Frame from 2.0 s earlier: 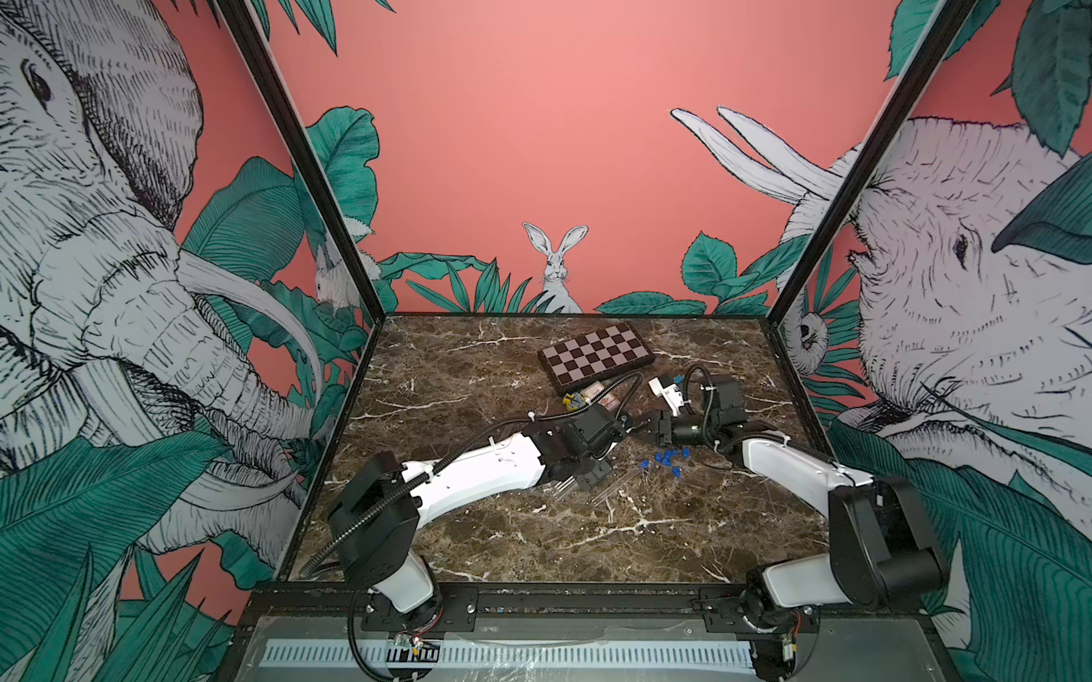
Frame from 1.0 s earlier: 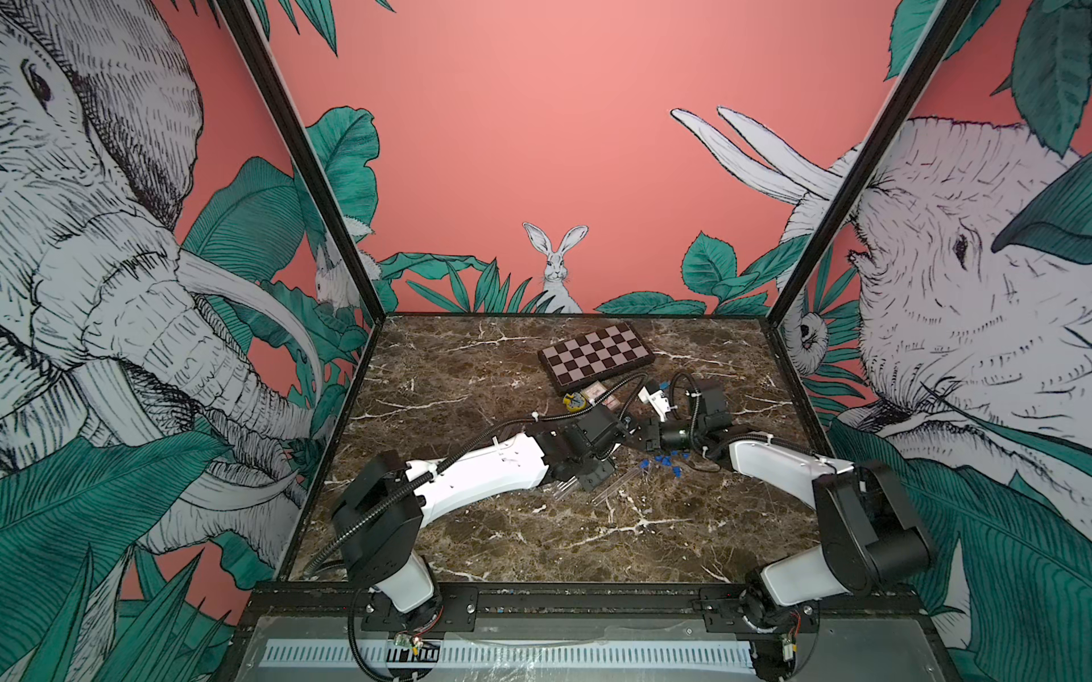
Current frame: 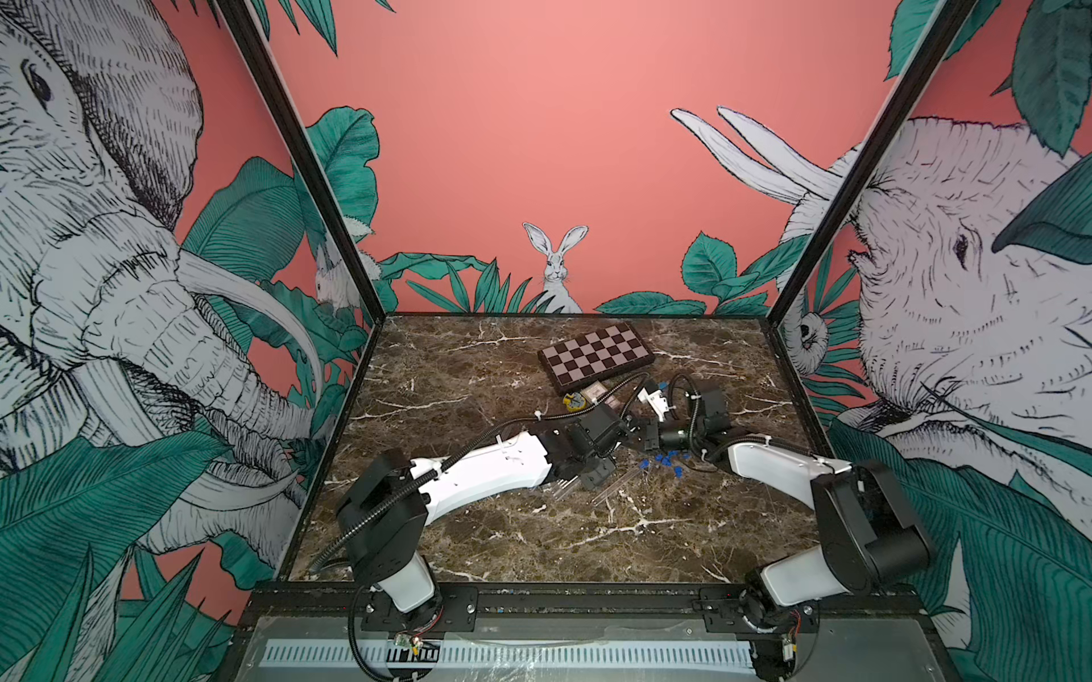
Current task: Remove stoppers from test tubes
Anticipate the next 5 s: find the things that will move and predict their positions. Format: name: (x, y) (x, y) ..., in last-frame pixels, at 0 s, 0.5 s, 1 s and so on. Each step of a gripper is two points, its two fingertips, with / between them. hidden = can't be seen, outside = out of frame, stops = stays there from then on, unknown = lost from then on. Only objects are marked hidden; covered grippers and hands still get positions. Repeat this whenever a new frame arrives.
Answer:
clear test tube: (606, 435) (603, 437) (602, 438) (602, 438) (602, 438) (601, 438) (596, 438) (588, 438) hidden hidden (585, 479)
blue stopper: (630, 423) (627, 425) (626, 426) (626, 426) (626, 427) (626, 428) (627, 430) (631, 431) (659, 448) (660, 465) (657, 471)
left gripper: (619, 425)/(625, 430) (617, 427)/(622, 432) (616, 428)/(621, 433) (615, 428)/(621, 433) (614, 428)/(619, 433) (614, 428)/(619, 433) (612, 427)/(617, 432) (606, 426)/(611, 431) (616, 440)/(621, 445) (613, 454)/(618, 459) (609, 459)/(614, 464)
right gripper: (628, 421)/(626, 430) (626, 423)/(625, 431) (625, 425)/(625, 431) (625, 425)/(625, 431) (625, 425)/(625, 432) (626, 426)/(625, 433) (627, 427)/(627, 434) (629, 428)/(629, 435) (657, 445)/(657, 452) (660, 462)/(659, 469) (657, 467)/(657, 474)

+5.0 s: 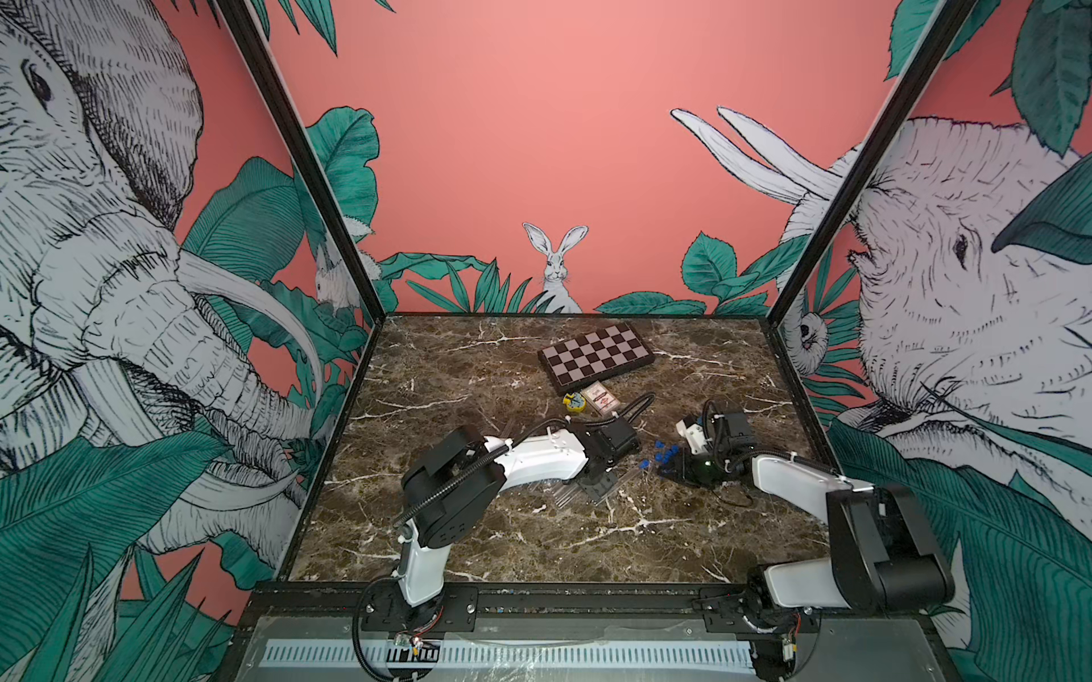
clear test tube: (616, 484) (616, 484) (616, 484) (616, 484) (616, 484) (616, 484) (616, 484) (616, 482) (614, 468) (610, 458) (609, 455)
left gripper: (609, 459)/(614, 464) (609, 459)/(614, 464) (607, 455)/(619, 465) (619, 454)/(631, 464) (630, 457)/(642, 467) (632, 463)/(643, 473) (633, 467)/(640, 474) (634, 465)/(640, 470) (631, 451)/(636, 456) (627, 441)/(632, 446) (625, 440)/(630, 445)
right gripper: (657, 467)/(657, 474) (657, 467)/(657, 474) (659, 465)/(657, 477) (660, 460)/(659, 472) (661, 450)/(659, 462) (665, 450)/(663, 462) (671, 448)/(669, 460) (671, 448)/(669, 460) (657, 448)/(656, 460) (643, 445)/(641, 457) (638, 442)/(636, 454)

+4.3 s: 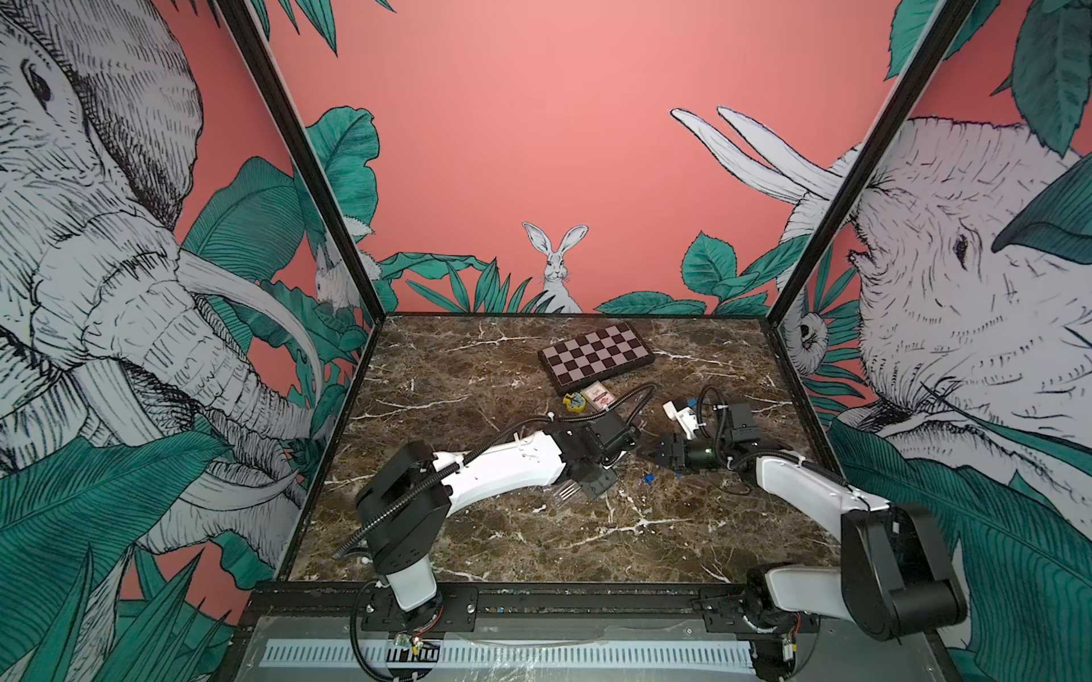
right gripper: (645, 447)/(643, 459) (640, 443)/(638, 455) (635, 440)/(633, 452) (630, 436)/(628, 448) (628, 435)/(627, 447) (628, 435)/(626, 445) (630, 434)/(628, 443) stops

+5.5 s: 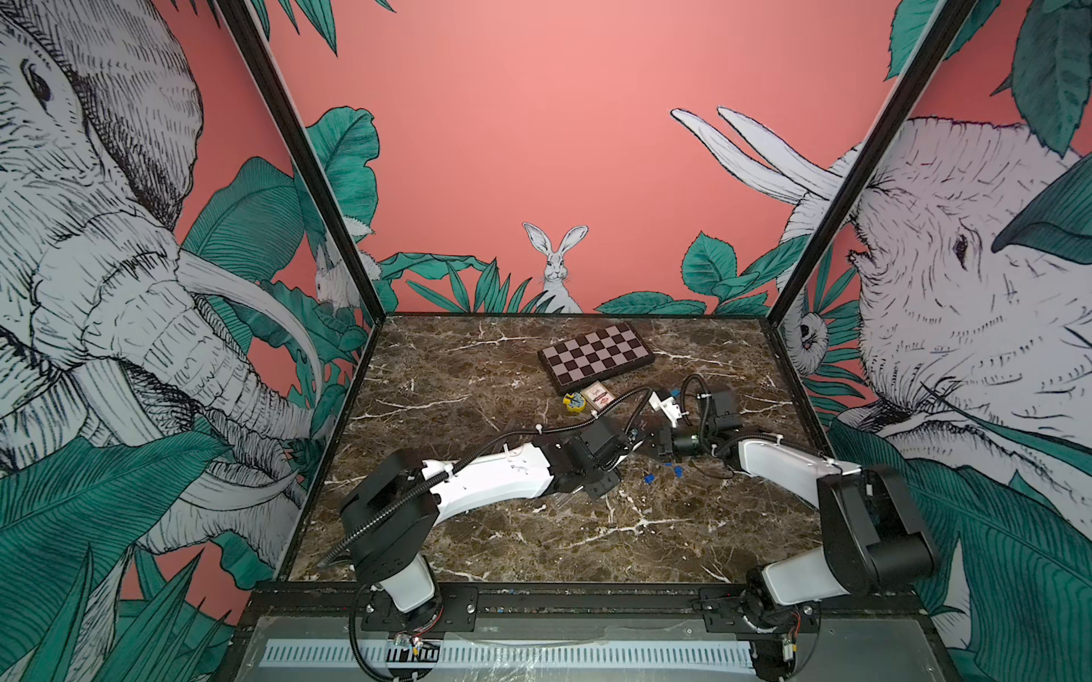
clear test tube: (611, 450) (606, 451) (601, 452) (599, 461) (595, 480) (592, 486) stops
blue stopper: (638, 436) (640, 439) (644, 440) (660, 445) (668, 460) (669, 466) stops
left gripper: (625, 436)/(630, 442) (622, 436)/(627, 442) (620, 436)/(625, 442) (618, 446)/(623, 451) (614, 463)/(619, 468) (610, 467)/(619, 474) (616, 449)/(628, 458) (617, 427)/(629, 438) (579, 409)/(592, 418) (505, 382)/(520, 385) (447, 384)/(464, 385)
right gripper: (636, 433)/(636, 440) (639, 435)/(639, 442) (643, 436)/(643, 443) (658, 442)/(658, 448) (668, 456)/(667, 463) (669, 463)/(667, 469) (669, 463)/(667, 472) (669, 462)/(667, 472) (670, 453)/(669, 464) (677, 425)/(676, 436) (710, 423)/(708, 435)

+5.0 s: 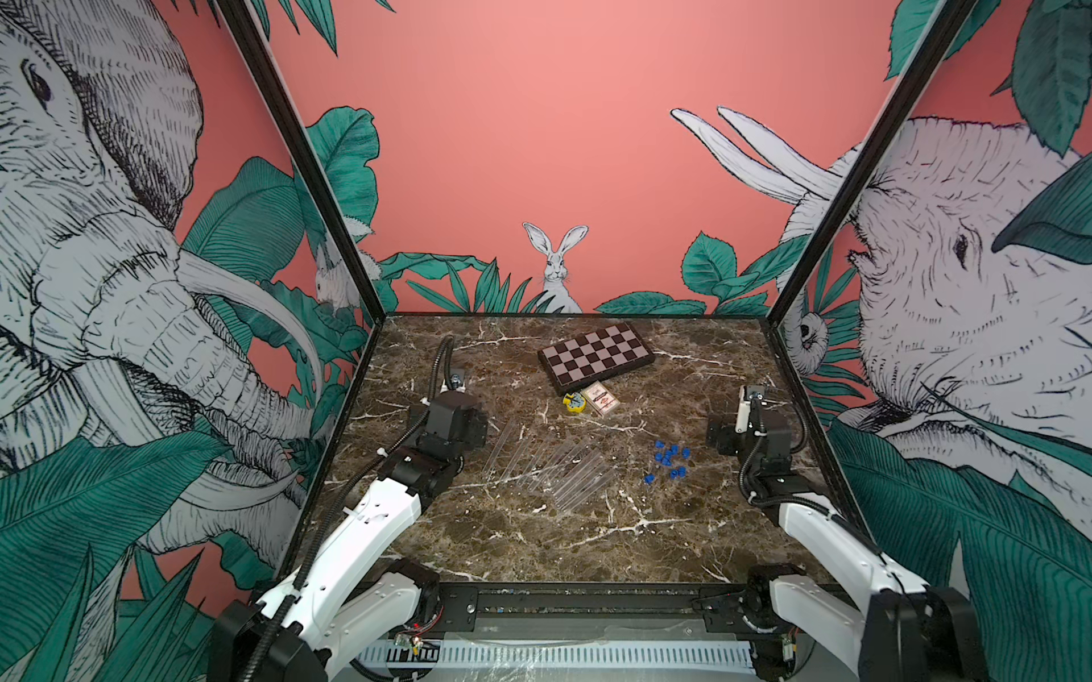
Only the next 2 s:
left gripper: (447, 384)/(464, 385) (435, 394)/(452, 394) stops

